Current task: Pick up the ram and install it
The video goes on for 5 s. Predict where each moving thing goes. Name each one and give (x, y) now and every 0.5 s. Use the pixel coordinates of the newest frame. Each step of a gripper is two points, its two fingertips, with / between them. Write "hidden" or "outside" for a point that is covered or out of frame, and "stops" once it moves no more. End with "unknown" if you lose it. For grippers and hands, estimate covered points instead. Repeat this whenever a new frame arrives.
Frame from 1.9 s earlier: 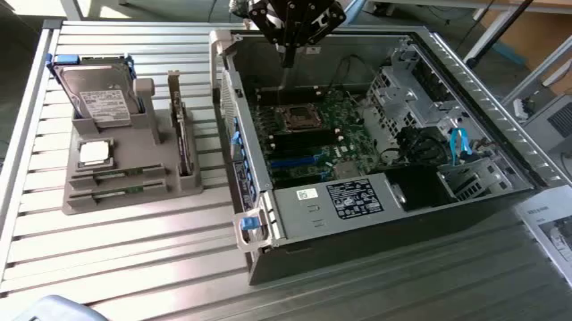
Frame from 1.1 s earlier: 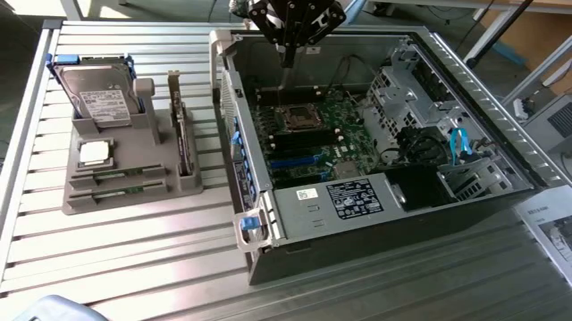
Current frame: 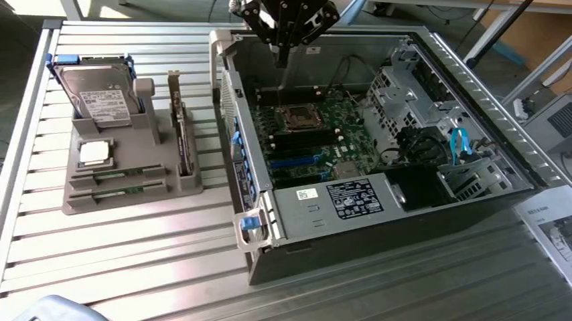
gripper: (279, 63)/(279, 63) (272, 63)/(272, 63) (264, 64)/(264, 64) (254, 64)/(254, 64) (248, 64)/(248, 64) (243, 64)/(243, 64) (237, 65)/(237, 65) (231, 65)/(231, 65) (225, 65)/(225, 65) (216, 65)/(216, 65) (206, 66)/(205, 66)

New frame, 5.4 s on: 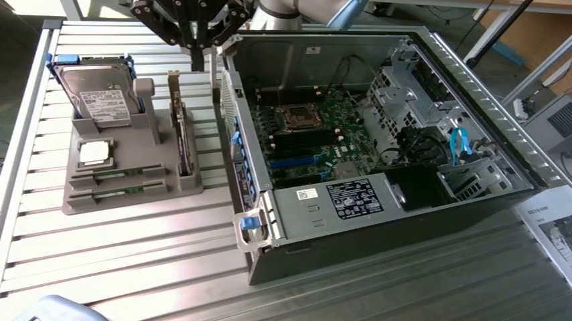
gripper: (196, 66)/(196, 66) (183, 67)/(183, 67) (168, 68)/(168, 68) (156, 68)/(156, 68) (147, 69)/(147, 69) (136, 69)/(136, 69) (123, 70)/(123, 70) (114, 71)/(114, 71) (112, 72)/(111, 72) (107, 72)/(107, 72) (107, 72)/(107, 72)

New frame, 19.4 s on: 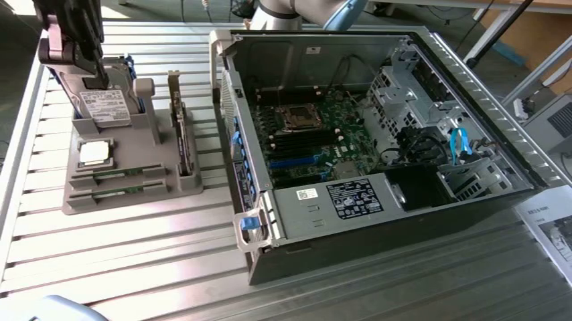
gripper: (98, 84)/(98, 84) (98, 84)/(98, 84) (98, 84)/(98, 84) (98, 84)/(98, 84) (98, 83)/(98, 85) (99, 80)/(97, 88) (99, 82)/(98, 90) (102, 87)/(100, 96) (104, 93)/(102, 101) (106, 98)/(105, 106) (108, 103)/(107, 111)

